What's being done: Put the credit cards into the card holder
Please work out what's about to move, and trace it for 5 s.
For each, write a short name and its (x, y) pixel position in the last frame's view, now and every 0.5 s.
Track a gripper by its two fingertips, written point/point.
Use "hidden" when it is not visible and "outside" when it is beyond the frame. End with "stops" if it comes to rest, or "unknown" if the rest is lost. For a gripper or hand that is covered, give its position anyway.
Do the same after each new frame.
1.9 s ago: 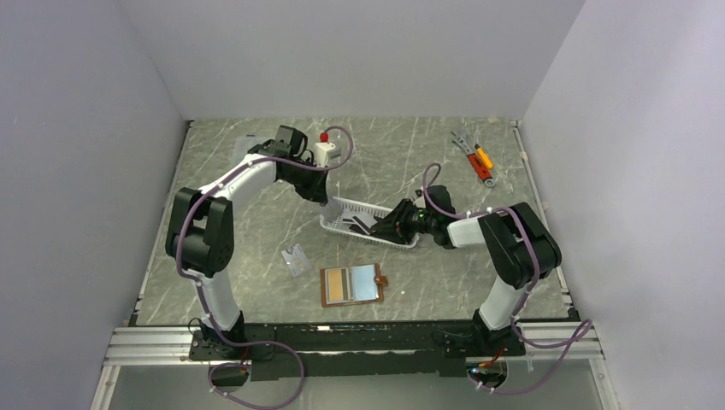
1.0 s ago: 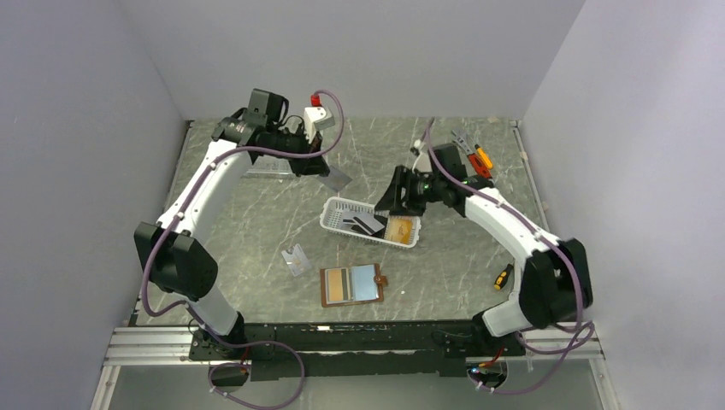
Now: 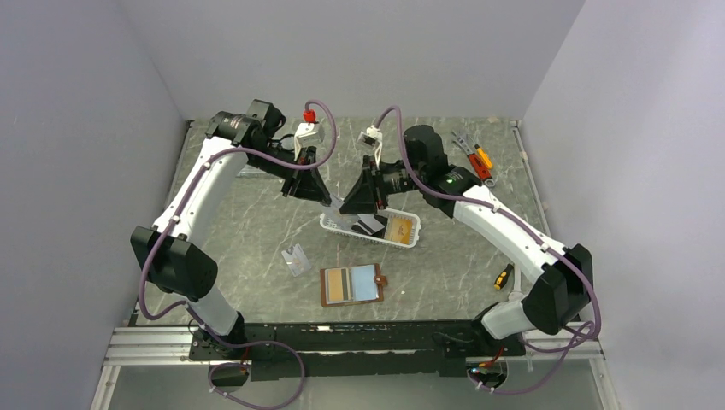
silver credit card: (336, 212) (334, 217) (347, 205) (348, 192) (350, 189) (348, 192) (343, 193) (337, 194) (328, 202) (323, 207) (352, 195)
robot's left gripper: (332, 200)/(332, 200) (331, 190)/(329, 206) (272, 167)/(290, 192) (268, 196)/(288, 205) (296, 203)/(308, 213) (322, 201)/(327, 207) (326, 196)/(328, 201) (328, 196)/(328, 198) (327, 196)/(327, 196) stops
robot's right gripper: (340, 210)/(341, 206) (335, 211)/(335, 211) (352, 205)/(352, 205) (353, 194)/(353, 194) (355, 188)/(355, 188) (353, 193)/(353, 193) (349, 196)/(349, 196) (342, 197)/(342, 197) (333, 200)/(333, 200) (320, 215)/(320, 214) (353, 207)/(353, 207)

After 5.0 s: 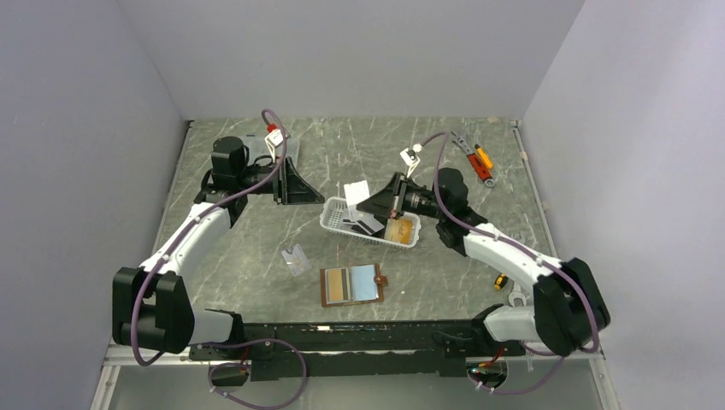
silver credit card: (357, 193) (375, 278) (385, 291) (386, 295) (379, 301) (370, 297) (372, 295) stops
robot's left gripper: (323, 199)/(323, 200) (333, 238)/(335, 245) (328, 270)/(327, 277) (324, 270)/(323, 274) (322, 273)/(322, 275) (346, 258)/(346, 261) (350, 276)/(350, 278) (346, 277)/(345, 277) stops
robot's right gripper: (356, 207)/(356, 207) (373, 283)/(373, 283) (381, 291)/(381, 291) (385, 298)/(385, 298) (376, 299)/(376, 299) (367, 297)/(367, 297) (370, 296)/(370, 296) (377, 289)/(377, 289) (376, 295)/(376, 295) (371, 294)/(371, 294) (374, 285)/(374, 285)

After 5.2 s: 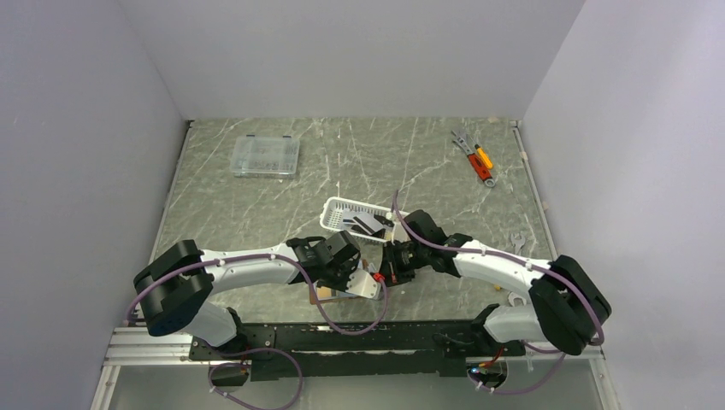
silver credit card: (376, 293) (376, 294) (373, 294) (356, 286) (344, 279) (344, 257) (339, 236) (331, 233) (328, 238) (327, 245) (339, 269)
robot's left gripper: (340, 277)/(340, 277) (339, 277)/(339, 277) (331, 260)/(331, 260) (305, 263)/(305, 263) (312, 255)/(312, 255) (324, 232)/(324, 235) (324, 221)/(324, 229) (323, 221)/(323, 222) (321, 224)/(321, 224) (321, 226)/(320, 227) (316, 247)/(317, 259)
robot's right gripper: (374, 286)/(374, 286) (373, 291)/(373, 291) (370, 293)/(370, 293) (346, 276)/(347, 276) (344, 286)/(344, 286) (345, 265)/(345, 265) (341, 236)/(341, 236) (327, 234)/(327, 234) (332, 226)/(333, 226) (331, 229)/(331, 229) (347, 270)/(347, 270)

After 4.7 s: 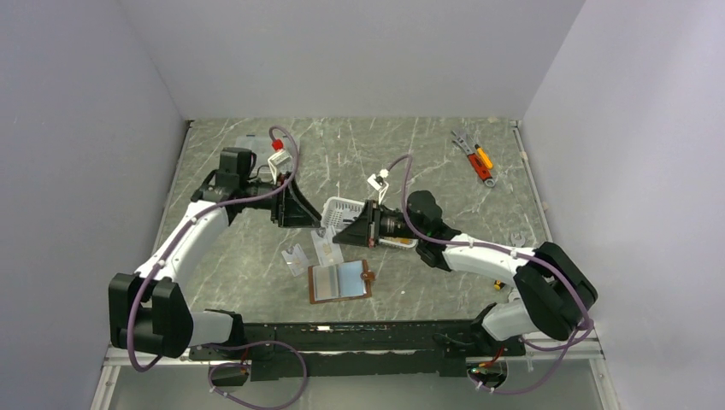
silver credit card: (326, 247) (345, 281) (352, 288) (354, 289) (353, 290) (351, 290) (349, 290) (352, 293) (352, 293) hidden hidden
robot's left gripper: (321, 217)/(320, 224) (313, 268)/(312, 279) (315, 270)/(315, 276) (317, 272)/(316, 276) (316, 272)/(316, 276) (316, 272)/(316, 276) (315, 276)/(315, 277) (316, 284)/(316, 285) stops
robot's right gripper: (333, 238)/(333, 238) (349, 276)/(349, 276) (354, 276)/(354, 276) (357, 279)/(357, 279) (357, 282)/(357, 282) (351, 277)/(351, 277) (348, 272)/(348, 272) (344, 279)/(344, 279) (338, 279)/(351, 279) (345, 288)/(346, 288) (337, 289)/(337, 289)

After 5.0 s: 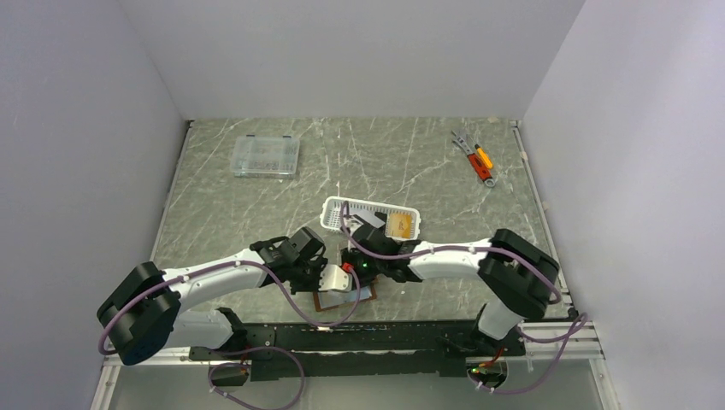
brown leather card holder: (344, 288) (344, 288) (345, 291) (352, 292) (356, 291) (355, 283) (344, 271) (339, 261) (343, 262) (352, 276) (359, 286)
robot's left gripper: (315, 285)/(315, 285) (314, 286)/(314, 286) (314, 285)/(314, 285) (316, 288)/(316, 288) (324, 294)/(324, 294) (324, 292)/(324, 292) (316, 232)/(316, 232) (321, 255)/(321, 255) (321, 260)/(321, 260) (337, 267)/(337, 267) (347, 283)/(347, 283)
robot's right gripper: (338, 288)/(339, 287) (347, 289)/(347, 289) (338, 291)/(350, 288) (370, 298)/(389, 299) (367, 291)/(378, 295) (373, 292)/(374, 292) (357, 283)/(358, 283) (355, 264)/(355, 264) (349, 271)/(349, 271) (352, 287)/(352, 287) (356, 295)/(369, 295)

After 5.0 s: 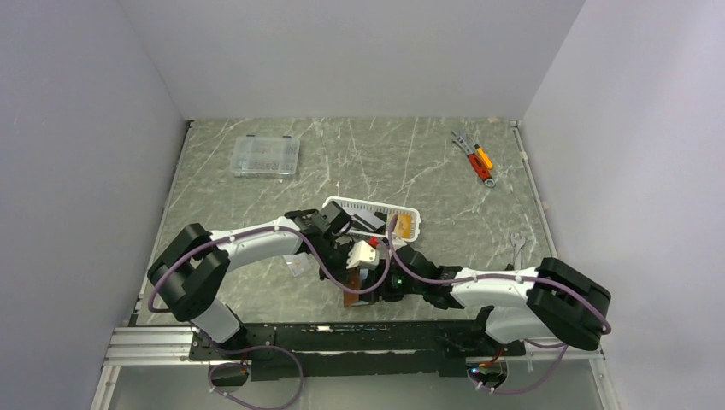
brown leather card holder: (359, 287) (359, 286) (360, 284) (358, 283) (358, 282) (357, 283) (355, 285) (348, 298) (345, 307) (343, 305) (341, 297)
robot's left gripper: (346, 283)/(346, 283) (343, 284)/(343, 284) (344, 286)/(344, 286) (341, 277)/(341, 277) (348, 263)/(338, 290) (351, 247)/(346, 275) (343, 246)/(340, 274) (344, 236)/(340, 268) (340, 289)/(323, 319) (352, 295)/(336, 326) (350, 282)/(337, 313)
robot's right gripper: (358, 294)/(371, 294) (363, 291)/(376, 287) (375, 277)/(390, 274) (367, 274)/(376, 271) (369, 283)/(379, 280) (374, 277)/(387, 268) (363, 279)/(373, 269) (361, 289)/(364, 286) (365, 296)/(370, 292) stops

